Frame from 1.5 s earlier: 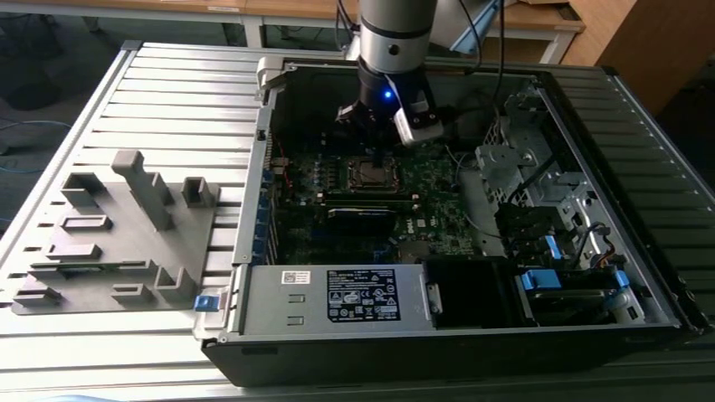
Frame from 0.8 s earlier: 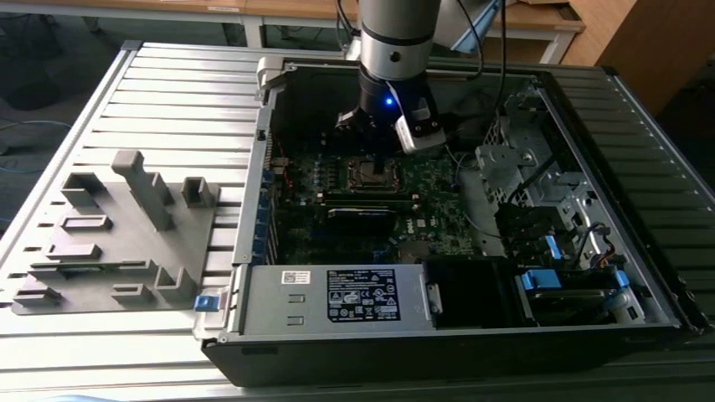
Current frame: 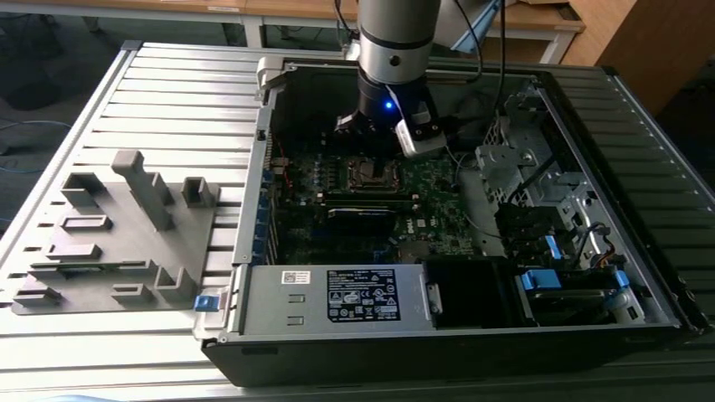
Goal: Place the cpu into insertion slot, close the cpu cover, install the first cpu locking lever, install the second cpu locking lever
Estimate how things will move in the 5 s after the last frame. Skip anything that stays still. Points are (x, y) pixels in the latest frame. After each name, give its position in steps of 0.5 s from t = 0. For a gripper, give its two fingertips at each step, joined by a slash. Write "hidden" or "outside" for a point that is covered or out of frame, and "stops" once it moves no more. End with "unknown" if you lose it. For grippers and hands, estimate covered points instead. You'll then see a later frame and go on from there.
gripper: (381, 171)/(380, 171) (380, 171)/(380, 171) (378, 171)/(378, 171) (374, 172)/(373, 172) (368, 173)/(368, 173) stops

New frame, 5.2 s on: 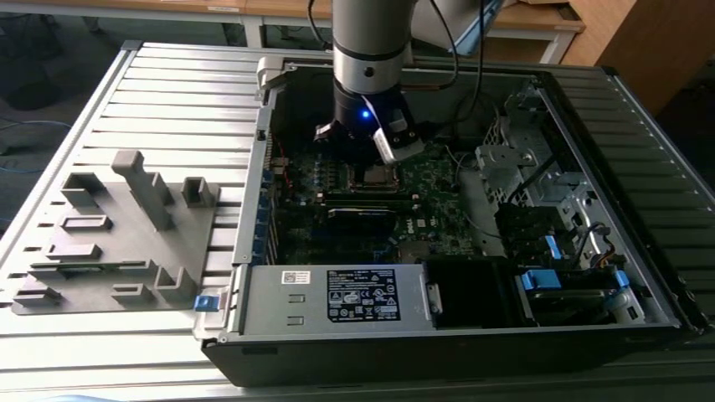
gripper: (363, 176)/(363, 176) (360, 179)/(359, 179) (358, 181)/(357, 181) (357, 184)/(356, 184) (355, 185)/(355, 185) stops

